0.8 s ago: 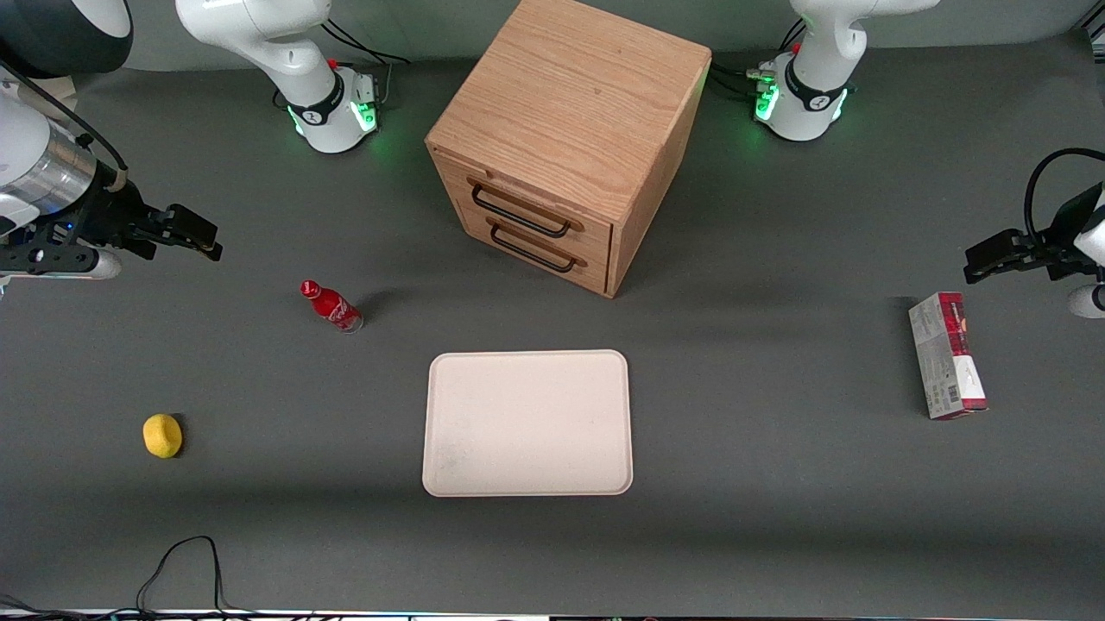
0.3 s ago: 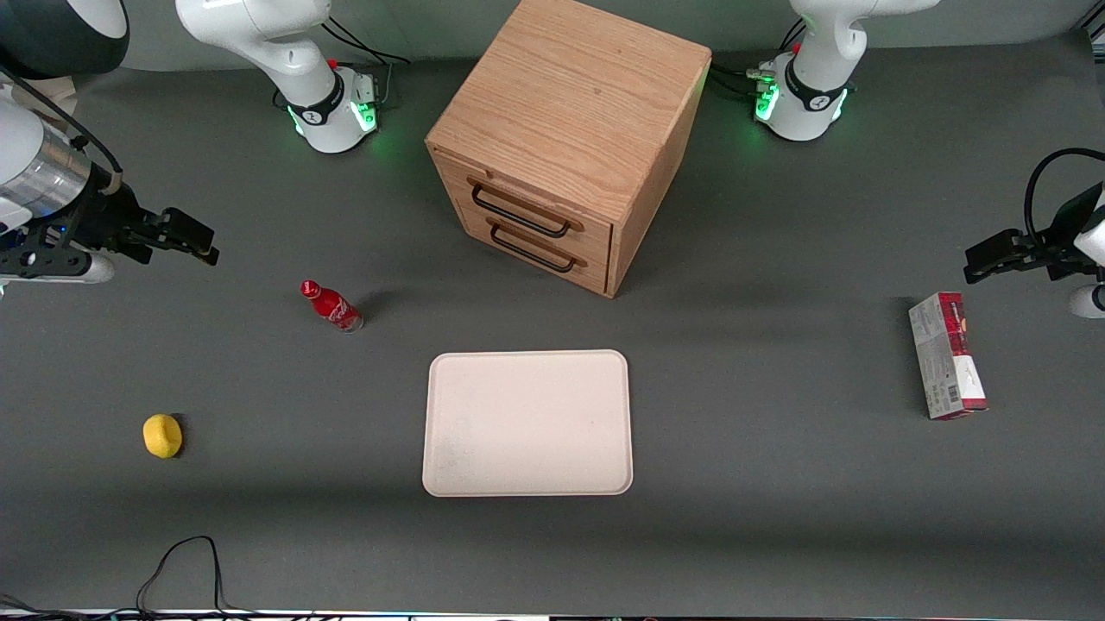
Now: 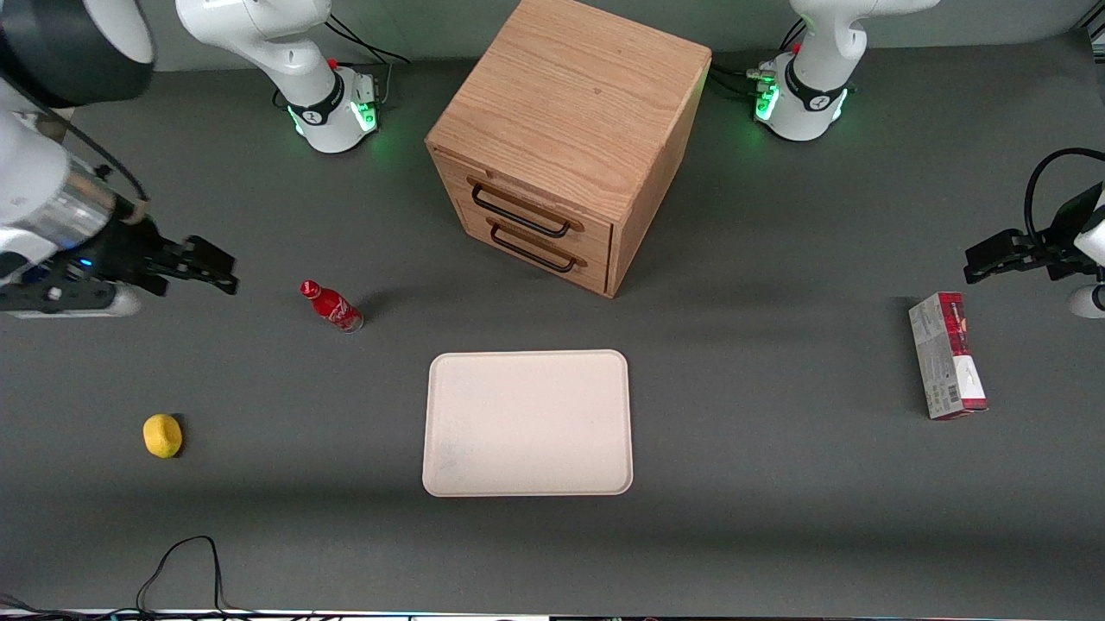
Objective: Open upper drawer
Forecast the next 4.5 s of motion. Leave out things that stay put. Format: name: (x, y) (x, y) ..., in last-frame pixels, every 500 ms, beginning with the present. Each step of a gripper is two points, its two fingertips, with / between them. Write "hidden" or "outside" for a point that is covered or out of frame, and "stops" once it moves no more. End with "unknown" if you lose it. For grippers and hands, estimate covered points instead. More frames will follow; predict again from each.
wooden upper drawer with black handle: (559, 150) (559, 150) (559, 150) (559, 150) (559, 150) (559, 150) (545, 174) (510, 233) (491, 265) (485, 274)
gripper: (168, 290)/(233, 288) (329, 286)/(387, 249) (471, 238)/(507, 188) (496, 265)/(522, 213) (504, 268)/(527, 218) (511, 270)/(533, 222) (497, 295)/(517, 246) (433, 365)/(456, 314) (400, 400)/(428, 348) (287, 386)/(334, 337)

